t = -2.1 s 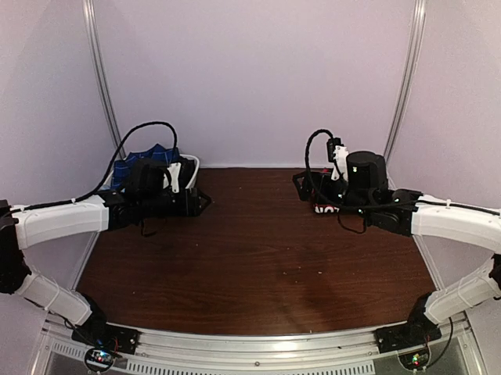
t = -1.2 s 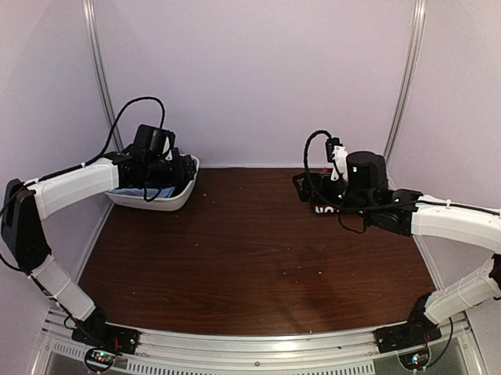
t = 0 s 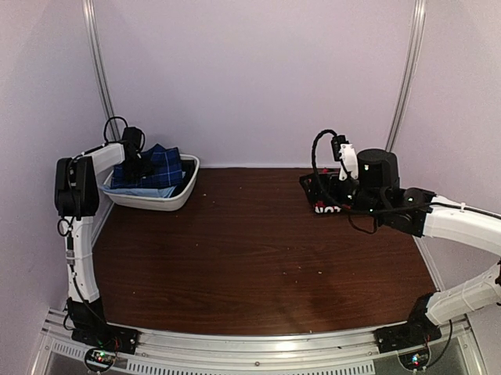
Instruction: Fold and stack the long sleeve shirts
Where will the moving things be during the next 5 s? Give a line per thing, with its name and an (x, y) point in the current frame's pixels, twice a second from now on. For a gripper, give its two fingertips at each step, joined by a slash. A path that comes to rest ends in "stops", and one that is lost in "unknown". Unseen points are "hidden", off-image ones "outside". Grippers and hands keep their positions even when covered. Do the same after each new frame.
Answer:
blue plaid shirt: (149, 170) (149, 169) (152, 162) (187, 149) (240, 178) (251, 215) (243, 238) (243, 238) (241, 238) (236, 236) (234, 235)
robot's left gripper: (138, 179)/(151, 173) (144, 177)/(144, 177) (150, 152)/(150, 152) (173, 85)/(173, 85) (244, 82)/(244, 82) (219, 131)/(224, 130) (211, 166)/(225, 163) (213, 219)/(229, 215) (212, 229)/(227, 224) (214, 238)/(232, 232) (206, 238)/(220, 232)
robot's right gripper: (301, 180)/(330, 177) (301, 180)/(330, 177) (300, 181)/(329, 178) (301, 173)/(331, 171) (327, 148)/(359, 152) (325, 157)/(357, 159) (293, 215)/(321, 207) (280, 252)/(299, 241) (279, 246)/(280, 245) (235, 227)/(235, 227) (218, 226)/(218, 226)

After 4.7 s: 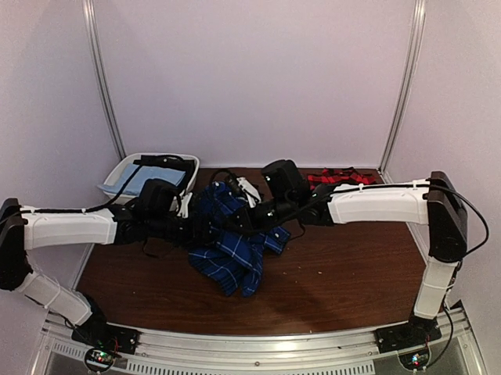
blue plaid shirt: (234, 235) (233, 235) (233, 235) (231, 234) (225, 235) (223, 235) (226, 234) (234, 223) (239, 199) (240, 178) (242, 184)
robot's left gripper: (209, 239)/(226, 232) (193, 225)/(207, 218) (204, 233)/(217, 232) (207, 231)/(207, 231) (181, 227)/(181, 227) (181, 223)/(182, 223) (182, 210)/(183, 210) (161, 185)/(161, 184) (145, 128)/(146, 128) (138, 78)/(138, 78) (95, 16)/(95, 16)
robot's right gripper: (223, 227)/(223, 227) (217, 222)/(217, 222) (214, 223)/(215, 223) (216, 220)/(226, 218) (254, 212)/(277, 207) (254, 229)/(268, 225) (264, 229)/(264, 229) (329, 190)/(329, 190) (386, 149)/(386, 149) (426, 89)/(426, 89) (478, 48)/(478, 48)

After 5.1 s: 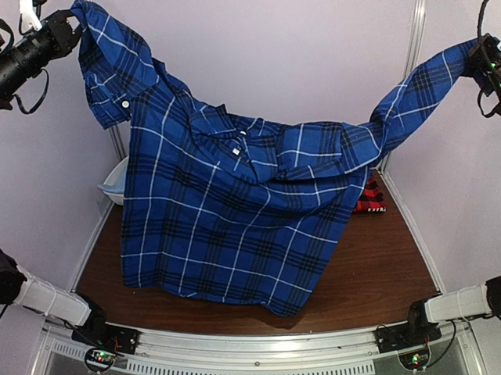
blue plaid shirt: (243, 186) (262, 244) (265, 271) (264, 273) (264, 273) (264, 273) (264, 272) (264, 267) (264, 262) stops
robot's left gripper: (98, 13)/(99, 13) (170, 182)/(171, 182) (156, 176)/(163, 174) (153, 179)/(171, 176) (176, 209)/(194, 205) (180, 210)/(198, 206) (181, 211)/(198, 207) (182, 213)/(200, 209) (183, 219)/(201, 215) (163, 223)/(180, 218) (158, 240)/(172, 233)
robot's right gripper: (479, 42)/(479, 42) (394, 137)/(394, 137) (375, 176)/(395, 176) (294, 213)/(316, 202) (262, 243)/(280, 228) (258, 249)/(275, 235) (266, 238)/(268, 236) (280, 186)/(281, 185) (287, 183)/(302, 177) (271, 199)/(287, 193) (266, 221)/(282, 215)

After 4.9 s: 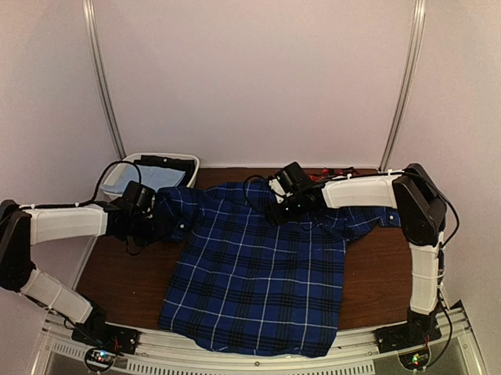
robot's left gripper: (156, 237)/(171, 230) (164, 244)/(176, 237) (148, 223)/(148, 223) (127, 163)/(128, 163) (197, 141)/(197, 141) (259, 210)/(259, 210) (266, 250)/(266, 250) (264, 268)/(264, 268) (253, 234)/(258, 241) (198, 206)/(207, 205) (194, 218)/(203, 216)
robot's right gripper: (266, 219)/(282, 213) (266, 222)/(281, 216) (265, 221)/(281, 215) (268, 214)/(285, 209) (276, 201)/(293, 196) (285, 194)/(303, 190) (285, 195)/(303, 191) (284, 198)/(301, 194) (278, 201)/(298, 196) (239, 191)/(257, 185) (228, 195)/(244, 188)

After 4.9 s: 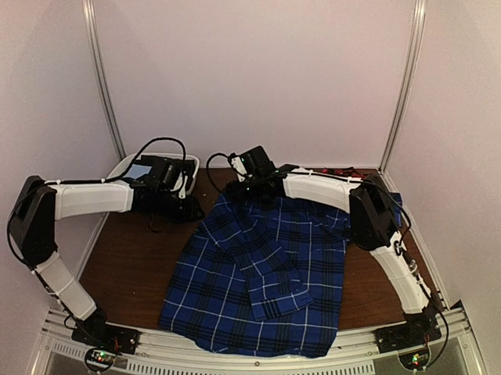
blue plaid shirt: (269, 266) (269, 266) (269, 266) (269, 266) (269, 266) (269, 266) (269, 266) (269, 261) (268, 250) stops
robot's left gripper: (195, 217)/(204, 215) (191, 219)/(200, 217) (188, 220)/(197, 219) (186, 224)/(195, 223) (183, 227)/(193, 225) (182, 227)/(192, 225) (182, 226)/(192, 225) (179, 233)/(192, 231) (179, 236)/(192, 234) (154, 247)/(168, 244) (149, 268)/(162, 264)
robot's right gripper: (228, 193)/(244, 187) (229, 193)/(242, 188) (234, 196)/(242, 193) (245, 188)/(245, 188) (232, 198)/(244, 194) (237, 193)/(242, 191) (235, 195)/(242, 193) (240, 192)/(240, 192) (264, 172)/(265, 172) (256, 176)/(269, 175) (258, 204)/(273, 200)

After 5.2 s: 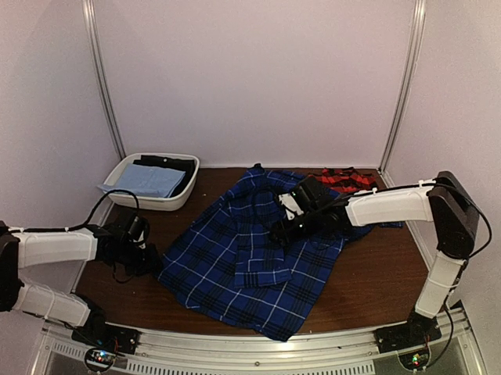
blue plaid shirt: (268, 247) (269, 247) (271, 247) (273, 248) (278, 246) (284, 244) (286, 244) (284, 246) (281, 248) stops
robot's left gripper: (154, 268)/(162, 265) (164, 260)/(165, 260) (188, 251)/(188, 251) (197, 265)/(197, 265) (214, 277)/(214, 277) (214, 285)/(214, 285) (218, 288)/(218, 288) (215, 291)/(223, 296) (211, 269)/(220, 271) (209, 260)/(218, 261) (211, 260)/(220, 260)
robot's right gripper: (269, 238)/(284, 233) (274, 256)/(289, 252) (273, 261)/(283, 258) (274, 235)/(274, 235) (332, 184)/(332, 184) (358, 156)/(358, 156) (364, 157)/(364, 157) (351, 174)/(351, 174) (302, 208)/(302, 208) (245, 236)/(260, 228) (278, 218)/(301, 210)

